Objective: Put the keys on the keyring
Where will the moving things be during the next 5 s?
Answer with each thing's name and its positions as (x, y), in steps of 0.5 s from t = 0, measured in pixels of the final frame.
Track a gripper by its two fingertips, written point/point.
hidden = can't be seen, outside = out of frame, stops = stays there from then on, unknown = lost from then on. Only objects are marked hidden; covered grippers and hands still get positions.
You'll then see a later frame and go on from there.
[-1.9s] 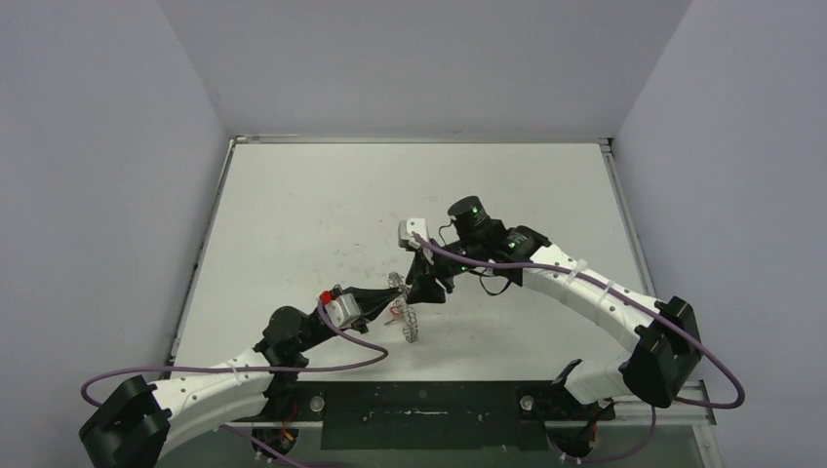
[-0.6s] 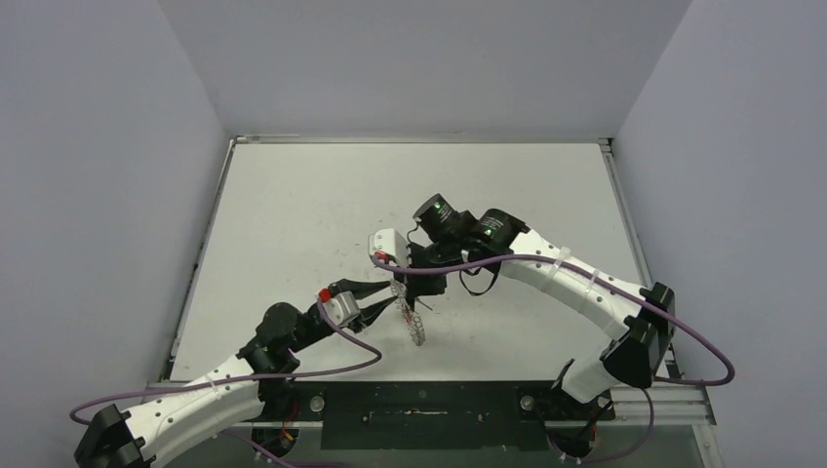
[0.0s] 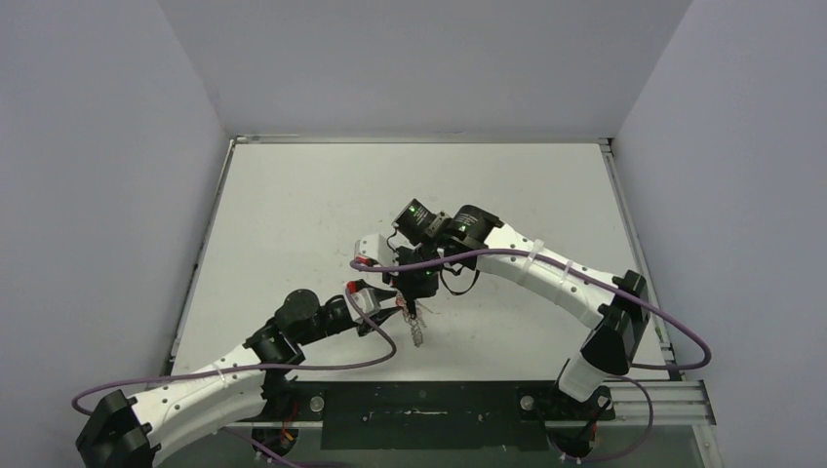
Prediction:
robot's right gripper: (407, 299)/(407, 295) (406, 299)/(407, 296) (407, 300)/(407, 297) (405, 301)/(406, 285) (409, 296)/(407, 276) (402, 295)/(401, 283) (402, 292)/(401, 290) (403, 291)/(402, 288) (400, 294)/(400, 291) (404, 306)/(402, 291) (399, 295)/(398, 280)

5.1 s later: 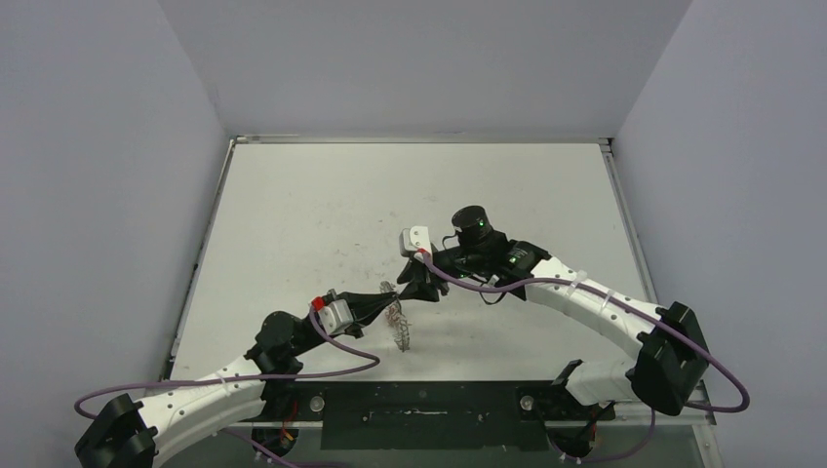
key with red tag: (394, 314) (392, 317) (394, 314) (406, 314) stops
robot's left gripper: (395, 292)/(397, 295) (395, 292)/(396, 295) (394, 291)/(396, 294) (380, 282)/(389, 299) (388, 291)/(395, 307) (398, 296)/(404, 308) (404, 299)/(405, 302) (401, 298)/(402, 300) stops

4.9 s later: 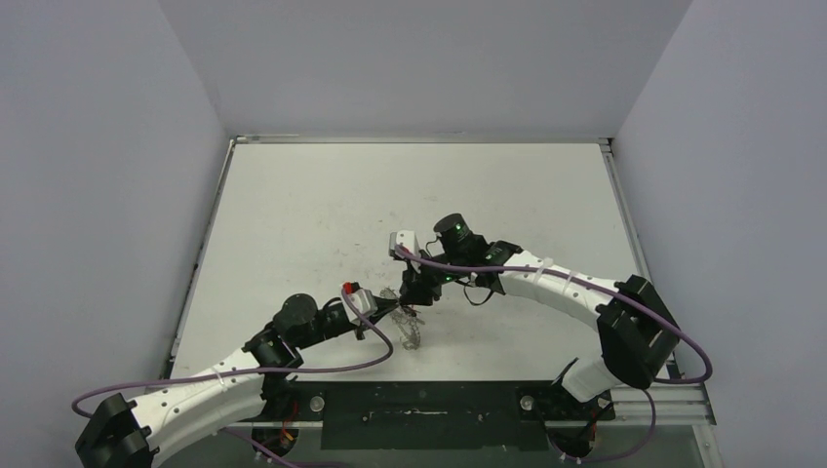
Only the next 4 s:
metal disc with keyrings: (402, 318) (398, 317) (392, 297) (383, 272) (380, 261) stops
key with green tag: hidden hidden hidden (352, 278) (345, 257) stops
robot's left gripper: (396, 301)/(398, 303) (395, 295)/(397, 298) (388, 274)/(390, 275) (367, 231)/(379, 239) (303, 209)/(340, 219) (271, 264)/(310, 263) (268, 256)/(306, 256) (266, 241)/(303, 240) (266, 244)/(303, 243)
robot's right gripper: (400, 301)/(400, 292) (425, 288)/(437, 254) (437, 276)/(459, 244) (453, 264)/(481, 239) (494, 248)/(531, 239) (527, 267)/(567, 268) (540, 247)/(580, 252) (534, 243)/(572, 247) (529, 233)/(567, 236)

